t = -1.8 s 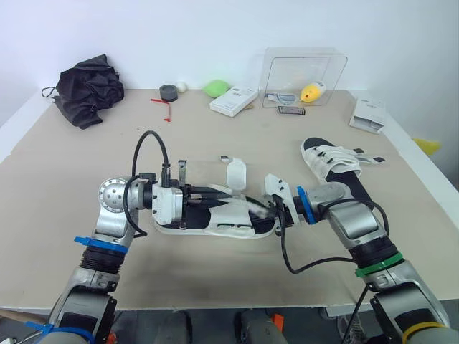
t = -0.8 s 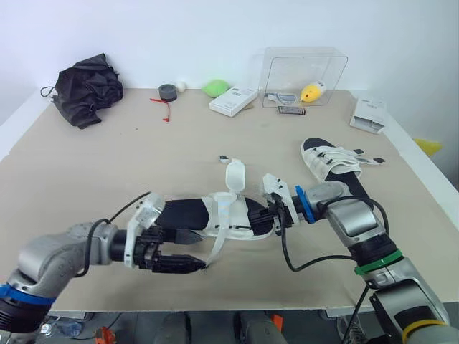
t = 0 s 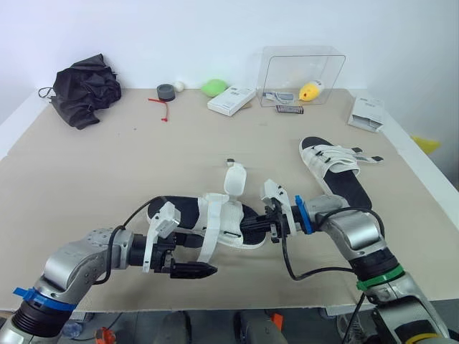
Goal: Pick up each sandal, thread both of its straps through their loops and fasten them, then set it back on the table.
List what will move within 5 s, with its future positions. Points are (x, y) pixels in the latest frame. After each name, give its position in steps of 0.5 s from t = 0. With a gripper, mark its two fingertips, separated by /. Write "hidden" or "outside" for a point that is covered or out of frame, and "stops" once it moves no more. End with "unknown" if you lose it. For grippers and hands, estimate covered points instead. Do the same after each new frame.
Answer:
white and black sandal: (209, 218) (217, 215) (216, 215) (215, 213) stops
left gripper: (212, 242)/(218, 269) (214, 240)/(222, 267) (217, 240)/(227, 265) (219, 231)/(228, 250) (221, 215)/(227, 222) (221, 186)/(223, 185) (221, 185)/(224, 184) (227, 205)/(229, 204) (227, 208)/(229, 207) (227, 210)/(229, 210) (225, 215)/(228, 214)
right gripper: (236, 225)/(237, 229) (248, 213)/(250, 217) (247, 214)/(248, 218) (244, 216)/(246, 220) stops

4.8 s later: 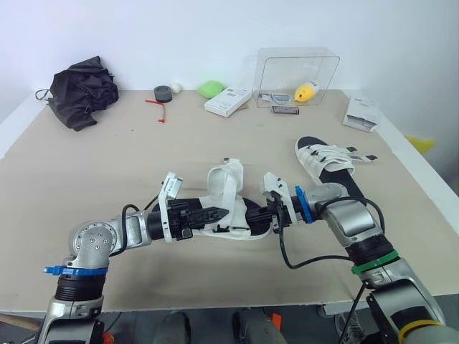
white and black sandal: (213, 211) (212, 211) (209, 214) (209, 214) (209, 212) (209, 211) (209, 211) (202, 224) (201, 224) (201, 221) (202, 214)
left gripper: (227, 212)/(229, 211) (222, 218)/(225, 218) (214, 239)/(217, 243) (193, 255)/(192, 272) (207, 241)/(213, 259) (220, 235)/(231, 247) (219, 247)/(223, 249) (211, 291)/(213, 295) (208, 291)/(211, 296) (214, 247)/(217, 250) (221, 168)/(222, 166)
right gripper: (241, 216)/(242, 220) (240, 216)/(242, 220) (238, 217)/(239, 221) (238, 217)/(239, 221) (236, 217)/(238, 221) (236, 217)/(237, 221) (236, 217)/(237, 221) (232, 219)/(234, 223) stops

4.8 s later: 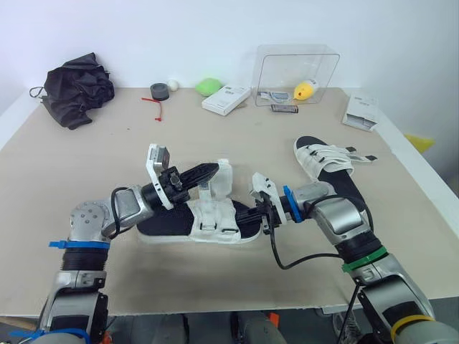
left gripper: (217, 168)/(219, 166) (225, 168)/(227, 166) (229, 177)/(231, 175) (226, 178)/(229, 176) (220, 179)/(223, 163) (216, 177)/(225, 156) (230, 169)/(242, 149) (235, 159)/(242, 151) (235, 152)/(238, 149) (234, 183)/(235, 184) (223, 206)/(221, 223)

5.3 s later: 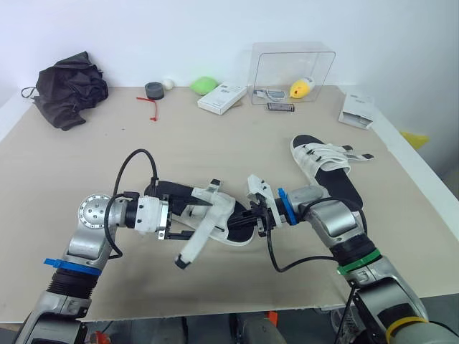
left gripper: (213, 205)/(209, 236) (179, 237)/(176, 271) (207, 248)/(214, 269) (207, 269)/(209, 272) (219, 229)/(222, 229) (222, 209)/(225, 210) (226, 214)/(228, 215) stops

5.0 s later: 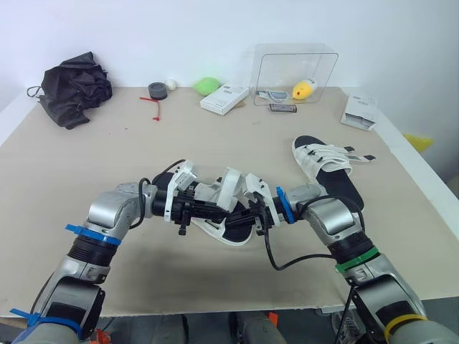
left gripper: (227, 213)/(230, 214) (222, 219)/(224, 221) (219, 224)/(222, 226) (222, 219)/(225, 221) (225, 215)/(228, 216) (226, 212)/(229, 212) (226, 208)/(228, 209) (225, 205)/(228, 205) (223, 206)/(225, 206) (219, 210)/(222, 211) (216, 215)/(218, 216)

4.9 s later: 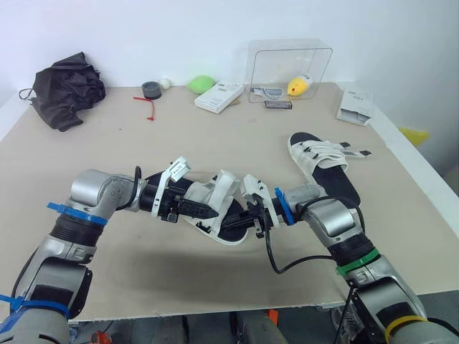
left gripper: (217, 214)/(219, 215) (215, 219)/(217, 221) (215, 222)/(217, 224) (211, 219)/(213, 226) (205, 207)/(206, 226) (191, 223)/(192, 246) (197, 221)/(201, 246) (203, 217)/(211, 239) (208, 217)/(215, 234) (211, 218)/(216, 230) (214, 219)/(217, 226)
right gripper: (219, 223)/(220, 226) (218, 223)/(220, 226) (218, 223)/(219, 226) (218, 223)/(219, 227) (217, 224)/(219, 228) (217, 224)/(219, 228) (222, 209)/(223, 213) stops

